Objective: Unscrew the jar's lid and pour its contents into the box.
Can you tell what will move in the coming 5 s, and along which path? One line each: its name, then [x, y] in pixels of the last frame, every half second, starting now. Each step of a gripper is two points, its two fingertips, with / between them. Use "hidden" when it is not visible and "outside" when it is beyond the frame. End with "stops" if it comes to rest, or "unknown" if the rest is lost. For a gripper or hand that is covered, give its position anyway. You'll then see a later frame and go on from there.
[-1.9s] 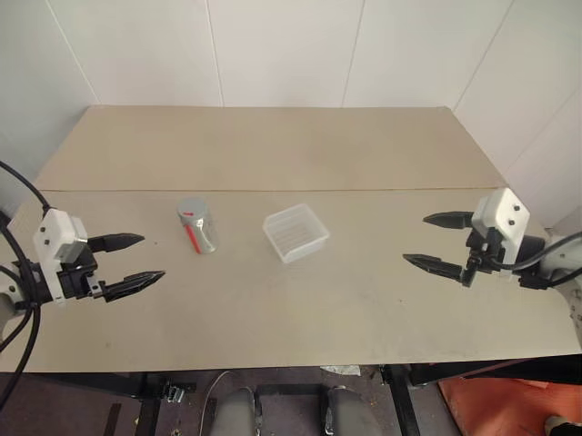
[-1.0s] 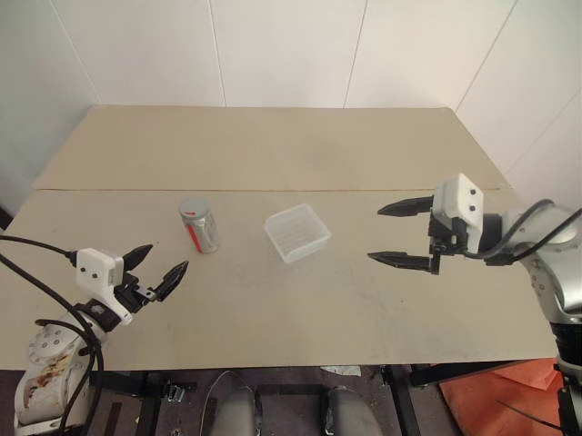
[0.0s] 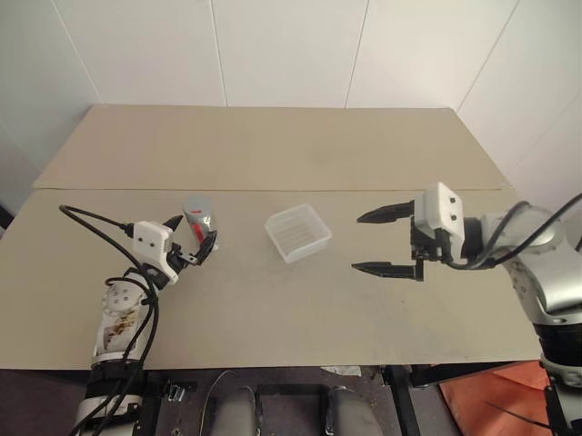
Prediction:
silver jar with red stripe: [199, 227] [199, 227] [201, 226] [210, 215] [235, 217] [254, 217] [257, 218] [256, 232] [246, 229] [240, 222] [238, 220]
gray lid with red mark: [196, 207] [196, 207] [198, 207] [208, 195] [232, 190] [251, 189] [254, 189] [253, 203] [243, 201] [237, 194] [236, 192]
left gripper: [183, 215]/[216, 231] [191, 216]/[227, 228] [189, 212]/[226, 220] [199, 205]/[225, 209] [233, 205]/[246, 221] [254, 203]/[266, 223] [257, 203]/[268, 225] [257, 216]/[265, 245] [248, 214]/[258, 239] [242, 208]/[254, 229] [240, 207]/[252, 227]
right gripper: [356, 221]/[351, 265] [355, 224]/[349, 271] [355, 221]/[349, 268] [352, 221]/[346, 268] [292, 176]/[278, 221] [258, 164]/[236, 200] [242, 172]/[231, 201] [215, 182]/[230, 229] [236, 170]/[241, 221] [241, 162]/[225, 205] [232, 165]/[208, 201]

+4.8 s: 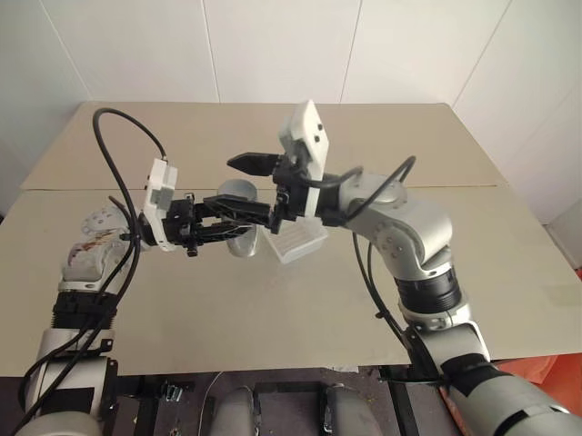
gray lid with red mark: [237, 193] [235, 192] [235, 191] [237, 189] [240, 186] [239, 186] [238, 186] [236, 188] [237, 189] [238, 190] [240, 179]
right gripper: [226, 163]/[203, 200] [240, 168]/[217, 204] [246, 167]/[222, 204] [240, 159]/[215, 197] [235, 158]/[208, 195] [243, 159]/[216, 195] [250, 161]/[224, 198] [254, 164]/[231, 203] [239, 166]/[217, 203] [233, 171]/[215, 201] [233, 163]/[216, 186]

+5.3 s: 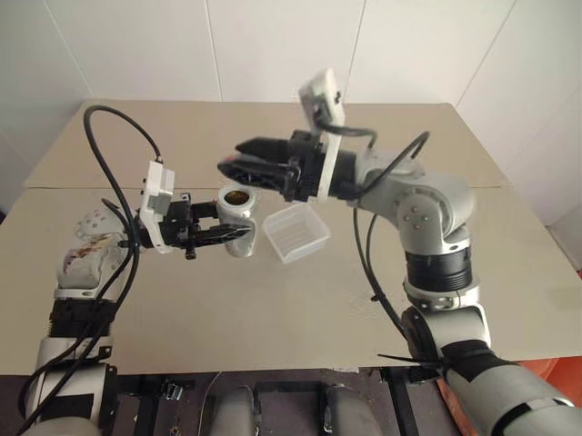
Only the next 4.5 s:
silver jar with red stripe: [238, 221] [236, 213] [237, 193] [244, 166] [282, 141] [257, 153] [232, 165] [221, 191] [232, 207] [235, 211]
gray lid with red mark: [242, 162] [316, 157] [366, 232] [369, 241] stops
left gripper: [239, 209]/[251, 229] [236, 202]/[249, 220] [236, 180]/[251, 199] [247, 154]/[260, 172] [289, 145]/[298, 141] [257, 153]/[272, 151] [225, 161]/[246, 162] [209, 186]/[234, 190] [215, 210]/[244, 222] [168, 223]/[195, 254]
right gripper: [236, 148]/[217, 166] [314, 142]/[294, 155] [371, 219]/[350, 226] [374, 219]/[349, 236] [350, 205]/[332, 232] [352, 200]/[333, 227] [354, 195]/[333, 222] [355, 191]/[334, 219] [355, 190]/[334, 217] [374, 204]/[353, 232]

